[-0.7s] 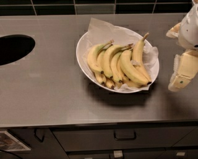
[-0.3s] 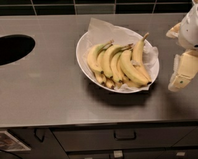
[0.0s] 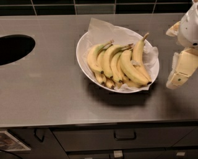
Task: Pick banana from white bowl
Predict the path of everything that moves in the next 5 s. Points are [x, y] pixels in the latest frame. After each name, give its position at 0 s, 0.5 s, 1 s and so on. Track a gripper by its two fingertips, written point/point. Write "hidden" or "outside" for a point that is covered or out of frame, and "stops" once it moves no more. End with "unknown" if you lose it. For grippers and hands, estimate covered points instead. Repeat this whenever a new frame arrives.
robot gripper: [170, 87]/[167, 34] [163, 82]/[167, 33] [153, 80]/[159, 33] [143, 80]/[149, 33] [137, 79]/[145, 35] [131, 80]/[140, 40] [125, 80]/[134, 43] [124, 81]/[134, 46] [123, 82]/[134, 48] [122, 83]/[132, 51] [119, 83]/[130, 53]

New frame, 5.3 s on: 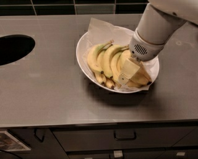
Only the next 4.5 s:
yellow banana: [131, 69] [131, 69] [131, 69] [132, 69] [132, 68] [134, 66] [138, 61] [140, 58] [139, 57] [138, 53]
robot gripper: [121, 84]/[131, 56] [126, 83]/[136, 57] [128, 84]/[137, 59] [127, 84]/[137, 63] [128, 83]/[137, 66] [131, 80]/[139, 66] [137, 73]/[143, 60] [141, 69]/[147, 56] [141, 67]/[147, 53] [141, 63]/[147, 49]

